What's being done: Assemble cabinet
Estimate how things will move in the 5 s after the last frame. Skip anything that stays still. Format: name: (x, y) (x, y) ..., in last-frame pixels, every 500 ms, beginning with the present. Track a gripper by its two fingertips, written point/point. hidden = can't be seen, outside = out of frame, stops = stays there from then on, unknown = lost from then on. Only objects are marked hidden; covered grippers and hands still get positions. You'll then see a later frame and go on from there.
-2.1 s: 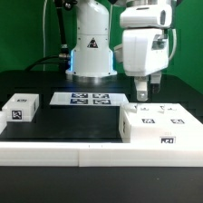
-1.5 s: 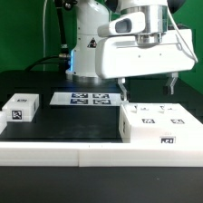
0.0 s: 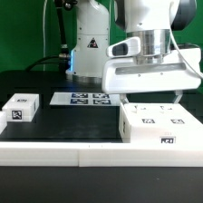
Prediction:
white cabinet body with doors: (158, 126) (158, 126) (158, 126) (158, 126) (158, 126) (158, 126) (157, 125) (156, 123) (155, 120) (155, 117) (154, 116)
gripper: (133, 114)/(171, 112) (127, 118)/(164, 116) (131, 118)/(169, 117) (122, 121)/(160, 121) (125, 121)/(162, 121) (127, 123)/(164, 123) (140, 124)/(156, 124) (146, 124)/(146, 124) (146, 122)/(146, 122) (145, 102)/(145, 102) (144, 104)/(144, 104)

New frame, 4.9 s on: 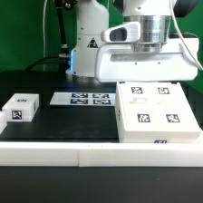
white cabinet body with doors: (154, 116) (154, 114) (156, 112) (154, 112) (154, 111) (152, 110) (152, 110) (152, 109) (151, 110) stops
gripper: (145, 103)/(145, 103) (146, 95)/(146, 95) (148, 89)/(148, 89) (145, 82)/(145, 82) (147, 70)/(147, 70) (145, 67)/(145, 67) (148, 62)/(148, 62) (147, 64)/(147, 64) (152, 56)/(152, 56) (147, 74)/(147, 74) (147, 66)/(147, 66)

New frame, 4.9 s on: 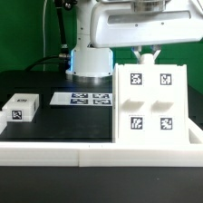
white cabinet body with doors: (150, 111) (155, 114) stops
gripper: (145, 69)/(146, 69) (150, 64)/(150, 64) (145, 65)/(152, 64) (130, 71)/(162, 70) (123, 83)/(163, 83) (108, 86)/(147, 85) (53, 91)/(92, 91) (26, 92)/(65, 91) (4, 95)/(42, 95) (1, 101)/(38, 101) (1, 106)/(37, 106)

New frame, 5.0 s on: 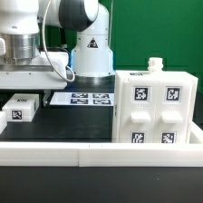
white rectangular cabinet top: (22, 107) (21, 108) (23, 104) (36, 91) (68, 73) (94, 57) (114, 44) (142, 38) (160, 49) (158, 51) (157, 55)
gripper: (1, 106)/(37, 106) (6, 107)/(32, 107) (6, 107)/(32, 107) (21, 89)/(48, 89) (67, 62)/(97, 62) (72, 59)/(103, 60) (88, 46)/(121, 47) (124, 33)/(161, 34) (139, 45)/(175, 47) (137, 48)/(174, 49) (134, 58)/(171, 59)

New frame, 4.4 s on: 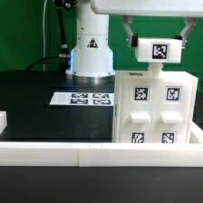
white cabinet body with doors: (154, 113) (153, 113) (151, 114) (150, 114) (152, 114) (154, 114) (158, 114) (164, 115) (167, 114) stops
white rectangular cabinet top: (158, 50) (157, 54) (156, 58) (155, 61) (153, 62) (155, 62) (160, 62) (166, 63) stops
gripper: (137, 47)/(174, 48) (135, 56)/(171, 58) (134, 58)/(171, 59) (134, 58)/(171, 59) (135, 58)/(172, 60) (139, 58)/(170, 61) (149, 57)/(163, 62) (165, 58)/(162, 63) (169, 56)/(168, 63) (176, 42)/(177, 46) (167, 43)/(194, 45)

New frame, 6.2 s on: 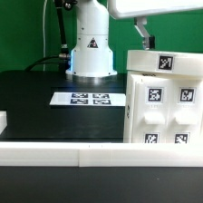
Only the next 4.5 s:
white cabinet body with doors: (167, 114) (167, 114) (167, 114) (166, 114) (162, 114) (161, 114) (162, 114) (164, 114) (167, 114) (167, 115)
gripper: (155, 48)/outside (161, 52)/(198, 46) (161, 56)/(180, 50) (158, 63)/(179, 58) (159, 63)/(175, 59) (154, 63)/(179, 59) (149, 62)/(185, 60) (150, 61)/(187, 62) (158, 61)/(180, 64) (168, 60)/(171, 65)

